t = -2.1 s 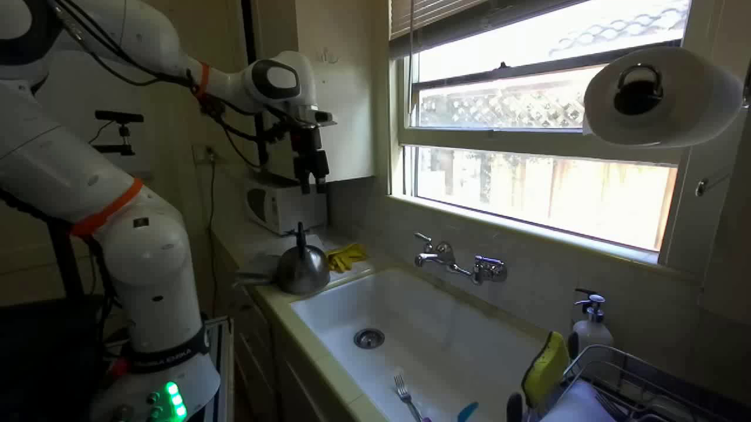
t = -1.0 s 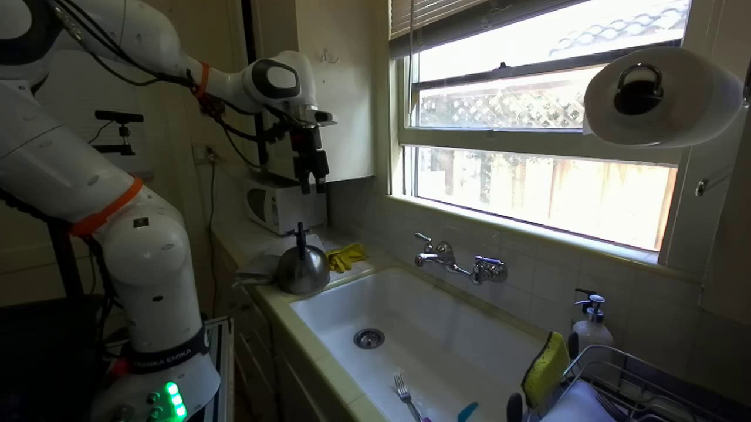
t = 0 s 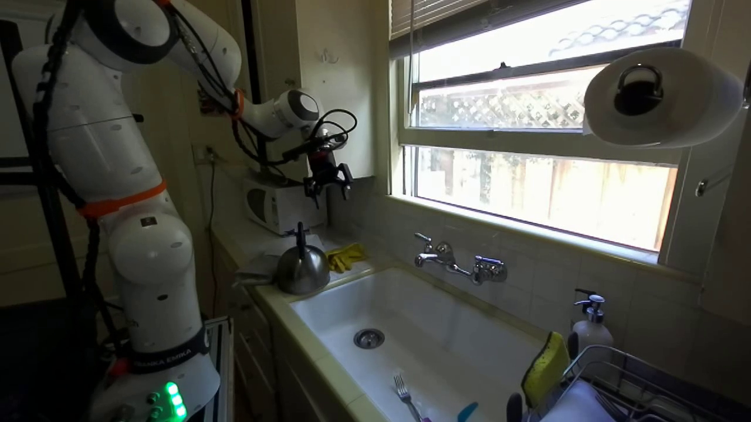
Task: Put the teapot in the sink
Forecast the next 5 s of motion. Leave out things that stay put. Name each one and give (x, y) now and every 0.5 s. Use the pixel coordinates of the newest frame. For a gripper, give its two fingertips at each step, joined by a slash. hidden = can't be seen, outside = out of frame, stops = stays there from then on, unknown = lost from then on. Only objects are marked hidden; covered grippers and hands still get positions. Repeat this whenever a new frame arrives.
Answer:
steel teapot with black handle: (303, 265) (303, 265) (303, 265) (303, 265) (303, 265) (303, 265) (303, 265) (307, 266) (307, 265) (298, 261) (282, 262)
gripper: (347, 200)/(323, 209) (349, 197)/(325, 206) (349, 202)/(325, 209) (333, 202)/(310, 209) (314, 212)/(290, 217) (321, 222)/(297, 226) (322, 227)/(299, 230) (313, 234)/(303, 234) (312, 236)/(310, 236) (315, 235)/(313, 236) (282, 226)/(280, 227)

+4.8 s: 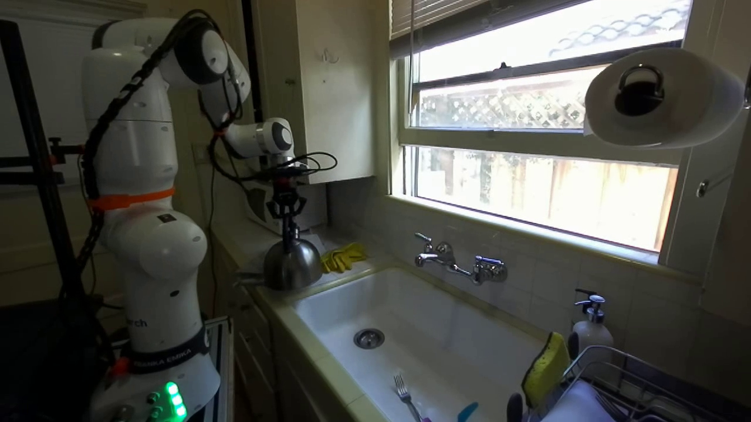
steel teapot with black handle: (292, 259) (268, 265) (275, 266) (279, 267) (297, 268) (323, 271) (324, 281) (330, 293) (352, 310) (390, 312) (420, 315)
gripper: (294, 228)/(292, 228) (270, 232)/(268, 233) (278, 228)/(276, 228) (280, 230)/(278, 231) (294, 229)/(293, 229) (324, 234)/(323, 234) (326, 248)/(326, 247) (329, 253)/(329, 253) (350, 266)/(351, 265) (386, 270)/(387, 268) (420, 268)/(421, 267)

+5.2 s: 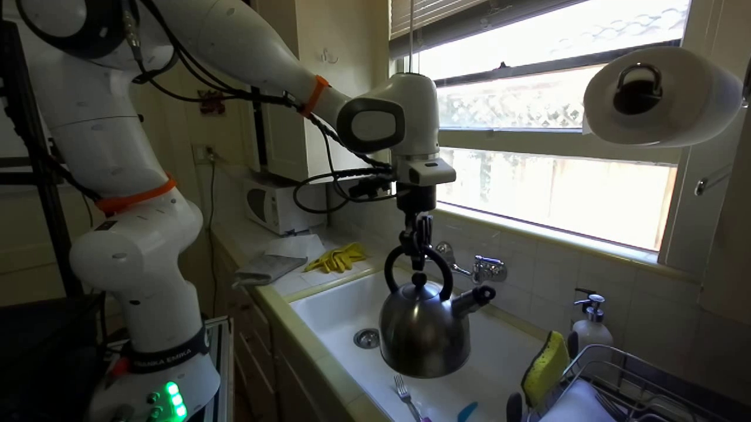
steel teapot with black handle: (426, 318) (420, 318) (424, 316) (442, 333) (461, 349) (467, 362) (465, 374) (457, 383) (454, 388) stops
gripper: (418, 271)/(419, 269) (416, 272)/(418, 270) (424, 276)/(426, 274) (450, 279)/(451, 278) (462, 301)/(463, 299) (465, 324)/(466, 322) (465, 334)/(466, 333) (458, 343)/(459, 341) (456, 348)/(456, 346) (458, 353)/(463, 342) (447, 349)/(454, 331)

